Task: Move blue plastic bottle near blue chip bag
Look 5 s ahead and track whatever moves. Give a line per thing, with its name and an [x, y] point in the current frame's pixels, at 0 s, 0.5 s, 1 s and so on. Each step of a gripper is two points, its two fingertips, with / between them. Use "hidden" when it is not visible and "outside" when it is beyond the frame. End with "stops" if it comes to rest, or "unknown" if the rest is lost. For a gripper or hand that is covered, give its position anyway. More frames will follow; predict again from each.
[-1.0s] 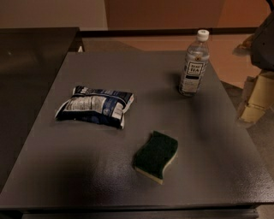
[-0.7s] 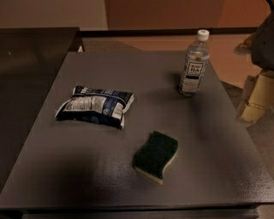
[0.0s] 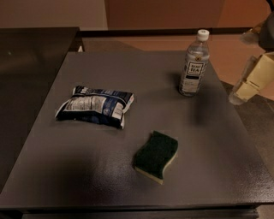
clear plastic tea bottle: [194, 65] [194, 65] [194, 65] [194, 65] [194, 65] [194, 66] [194, 66] [189, 63] [180, 58] [162, 56] [151, 61]
robot gripper: [233, 101]/[242, 39] [225, 84]/[239, 33] [213, 80]/[230, 36] [204, 80]/[222, 42] [198, 80]/[216, 45] [194, 76]/[205, 47] [190, 69]/[197, 52] [185, 66]/[193, 50] [176, 61]/[184, 44] [158, 60]/[166, 42] [146, 66]/[154, 47]

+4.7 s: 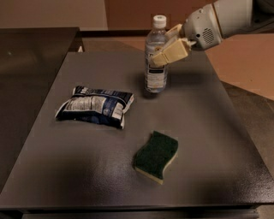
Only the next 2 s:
clear plastic tea bottle: [156, 56] [149, 64] [146, 67] [144, 69] [143, 71]
robot gripper: [152, 61]/[160, 42] [144, 69]/[151, 50] [140, 73]/[147, 53] [139, 75]/[146, 54] [137, 77]/[145, 55]

